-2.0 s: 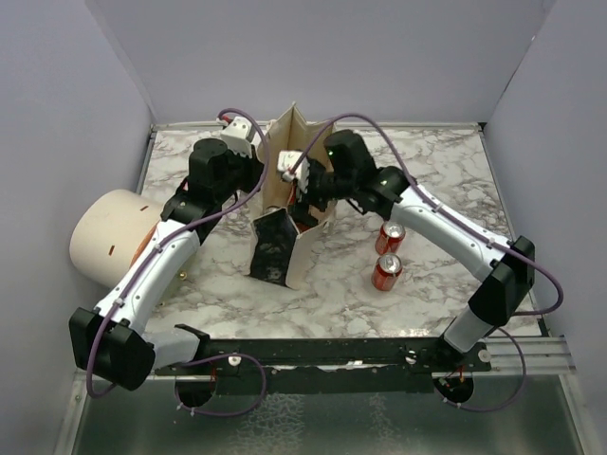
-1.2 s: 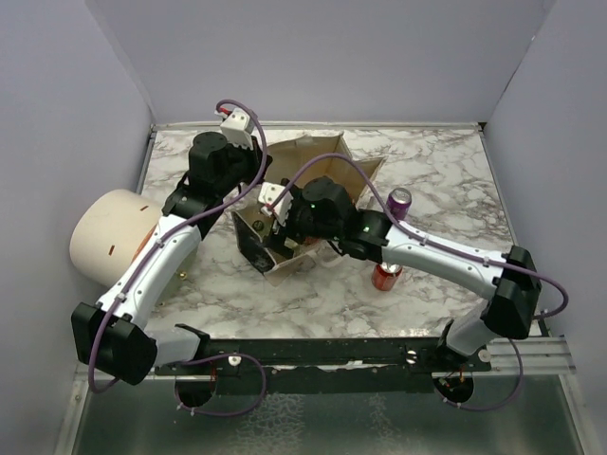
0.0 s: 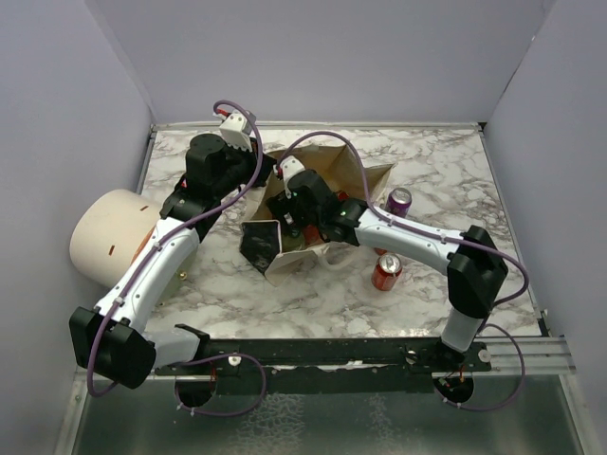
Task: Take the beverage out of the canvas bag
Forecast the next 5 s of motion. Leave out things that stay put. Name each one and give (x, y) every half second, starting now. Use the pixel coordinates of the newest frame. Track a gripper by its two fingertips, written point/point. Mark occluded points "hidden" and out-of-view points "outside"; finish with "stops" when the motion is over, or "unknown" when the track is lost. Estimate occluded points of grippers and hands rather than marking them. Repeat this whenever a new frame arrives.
canvas bag: (307, 210) (307, 212) (304, 209) (303, 209) (302, 209) (303, 209) (299, 205) (300, 206) (295, 215) (287, 224) (281, 221)
red cola can: (311, 234) (309, 234) (305, 232) (305, 232) (303, 234) (302, 241) hidden hidden (294, 232) stops
red cola can: (338, 201) (335, 200) (328, 198) (325, 197) (322, 195) (320, 196) (312, 192) (309, 191) (312, 191) hidden hidden
clear glass bottle: (293, 241) (293, 243) (294, 245) (295, 244) (294, 244) (291, 250) (287, 248) hidden (285, 248) stops
robot's left gripper: (276, 159)/(276, 159) (275, 163)/(275, 164) (271, 168)/(272, 168) (271, 168)/(271, 168) (266, 168)/(267, 168) (266, 169)/(267, 169) (262, 168)/(262, 168) (258, 167)/(258, 167) (253, 164)/(254, 164) (258, 159)/(258, 159) (248, 153)/(248, 153)
robot's right gripper: (279, 218)/(306, 200) (273, 216)/(305, 205) (267, 214)/(300, 208) (266, 216)/(289, 207) (260, 221)/(283, 212) (259, 236)/(285, 224) (256, 235)/(279, 224) (260, 234)/(278, 223) (259, 223)/(278, 211) (272, 220)/(292, 207) (268, 214)/(288, 199)

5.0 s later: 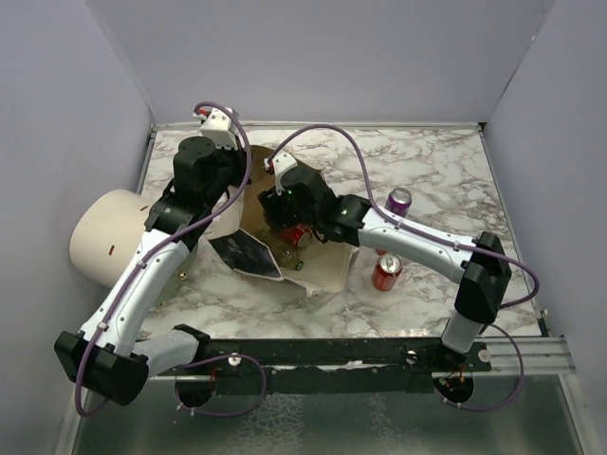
canvas bag: (282, 222) (276, 214) stops
purple soda can: hidden hidden hidden hidden hidden (432, 189) (414, 169) (407, 176) stops
robot's right gripper: (269, 214)/(288, 200) (269, 211)/(288, 195) (286, 177)/(311, 162) (369, 116)/(400, 109) (447, 186)/(472, 189) (425, 180)/(447, 184) (407, 168)/(427, 172) (395, 177)/(414, 180) (391, 166)/(419, 170) (388, 153)/(416, 154) (302, 211)/(310, 185)

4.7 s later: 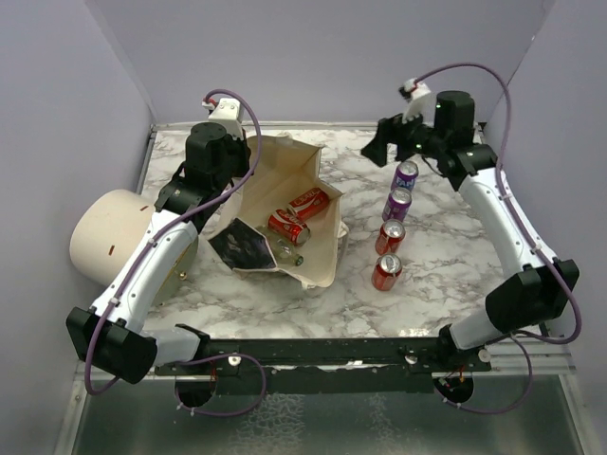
red cola can: (288, 227) (288, 227) (288, 226) (286, 224) (282, 221) (280, 221) (281, 221) hidden hidden (278, 221) (277, 220)
robot's right gripper: (361, 152)/(385, 139) (287, 226)/(292, 200) (289, 233)/(295, 213) (291, 238)/(302, 215) (287, 235)/(299, 213) (283, 229)/(298, 206) (278, 227)/(292, 208) (278, 230)/(291, 210) (279, 231)/(292, 212) (286, 238)/(301, 218) (282, 235)/(293, 217)

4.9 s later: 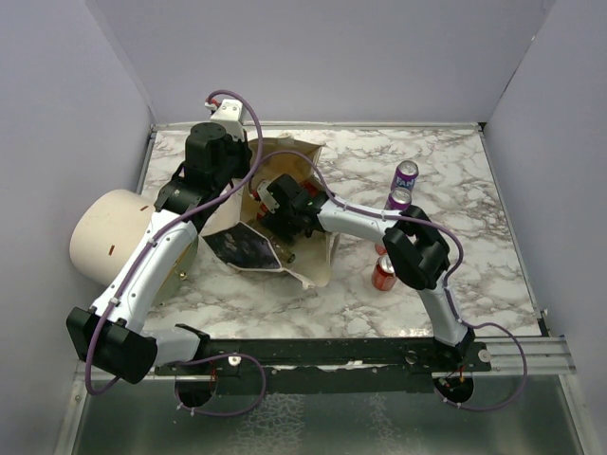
red cola can: (277, 220) (277, 219) (278, 219) (279, 218) (281, 216) (279, 217) (289, 207) (321, 162) hidden hidden (442, 183)
clear glass bottle: (274, 244) (275, 243) (275, 242) (275, 241) (276, 240) (279, 237) (281, 228) stops
robot's right gripper: (282, 235)/(295, 216) (281, 233)/(291, 215) (281, 230)/(291, 211) (282, 230)/(293, 211) (280, 224)/(292, 206) (278, 226)/(290, 207) (294, 215)/(308, 195) (321, 165)/(344, 145) (361, 117)/(391, 104) (439, 154)/(465, 152) (429, 181)/(451, 183)

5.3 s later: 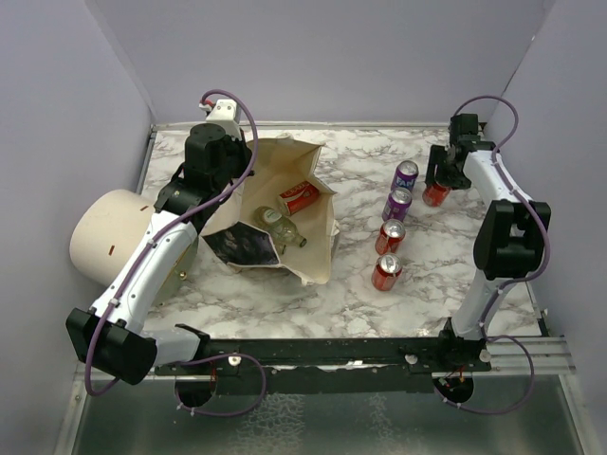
robot's right gripper: (430, 185)/(452, 188) (426, 183)/(449, 187) (425, 160)/(454, 165) (314, 197)/(325, 180) (288, 239)/(295, 225) (284, 243)/(298, 223) (278, 238)/(289, 221) (277, 242)/(291, 224) stops

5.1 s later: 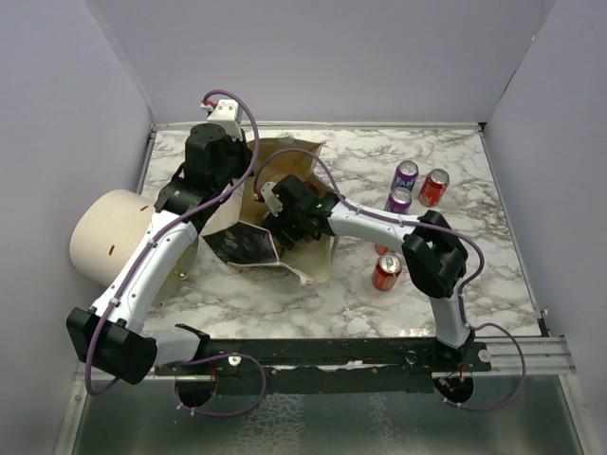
clear glass bottle: hidden (277, 207) (303, 212) (355, 206) (409, 201) (453, 200) (456, 219) (449, 229) (445, 225) stops
robot's left gripper: (251, 152)/(252, 152) (250, 152)/(250, 153) (249, 154)/(249, 154) (248, 155)/(249, 155) (248, 155)/(248, 155) (247, 158)/(248, 158) (249, 164)/(250, 164) stops
robot's right gripper: (281, 241)/(293, 224) (283, 228)/(297, 210) (314, 237)/(327, 216) (354, 200)/(377, 180) (413, 171)/(441, 161) (442, 208)/(468, 205) (436, 226)/(459, 235) (430, 234)/(451, 245) (425, 231)/(445, 243) stops

